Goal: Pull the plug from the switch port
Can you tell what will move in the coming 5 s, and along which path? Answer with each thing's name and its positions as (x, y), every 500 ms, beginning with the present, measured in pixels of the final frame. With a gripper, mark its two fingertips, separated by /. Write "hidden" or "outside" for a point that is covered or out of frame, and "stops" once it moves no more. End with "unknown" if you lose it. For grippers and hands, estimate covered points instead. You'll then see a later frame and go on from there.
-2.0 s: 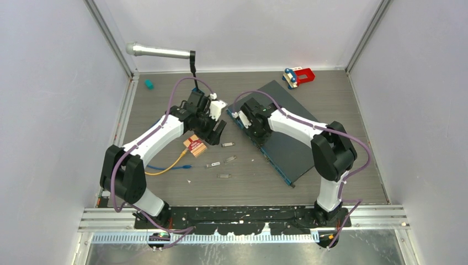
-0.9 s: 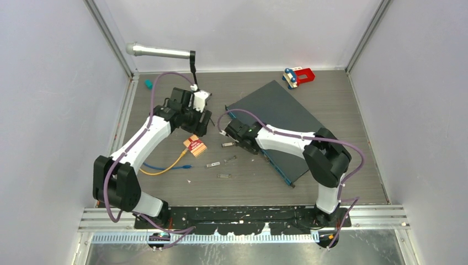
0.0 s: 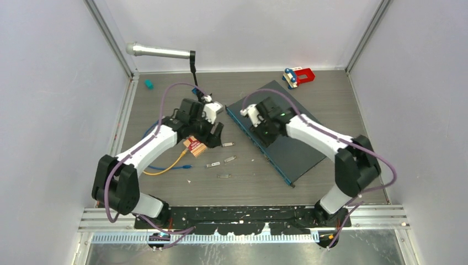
left gripper: (208, 146)/(217, 147) (237, 155)/(245, 153) (254, 157)/(262, 153) stops
right gripper: (258, 139)/(267, 146) (274, 133)/(282, 138) (285, 131)/(292, 135) (284, 132)/(291, 135) (284, 133)/(290, 136) (284, 134)/(290, 137) (284, 134)/(290, 138) stops

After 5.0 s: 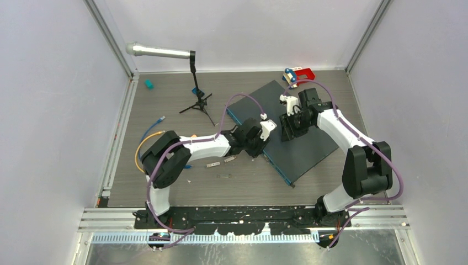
left gripper: (254, 157)/(262, 152) (253, 157)/(262, 152) (253, 157)/(261, 152) (253, 156)/(261, 152) (253, 155)/(261, 152) (251, 157)/(260, 152) (248, 161)/(258, 154) (247, 163)/(259, 157) (252, 159)/(263, 153) (245, 156)/(255, 149) (217, 138)/(225, 133)
right gripper: (283, 138)/(290, 141) (283, 138)/(290, 141) (283, 140)/(290, 141) (283, 140)/(290, 141) (283, 140)/(290, 141) (283, 140)/(290, 141) (283, 140)/(290, 141) (283, 141)/(290, 142) (283, 141)/(290, 142) (283, 140)/(291, 141) (288, 127)/(294, 130)

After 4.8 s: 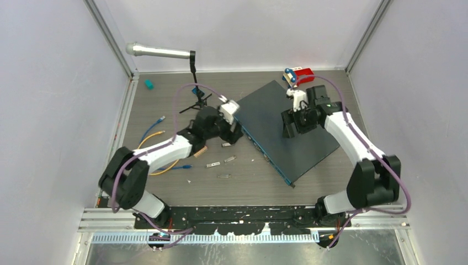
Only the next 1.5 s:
left gripper: (232, 143)/(241, 136) (189, 130)/(195, 128) (171, 136)/(178, 136) (169, 138)/(177, 138)
right gripper: (284, 134)/(292, 137) (295, 115)/(299, 119) (298, 120)/(302, 125) (299, 122)/(303, 127)

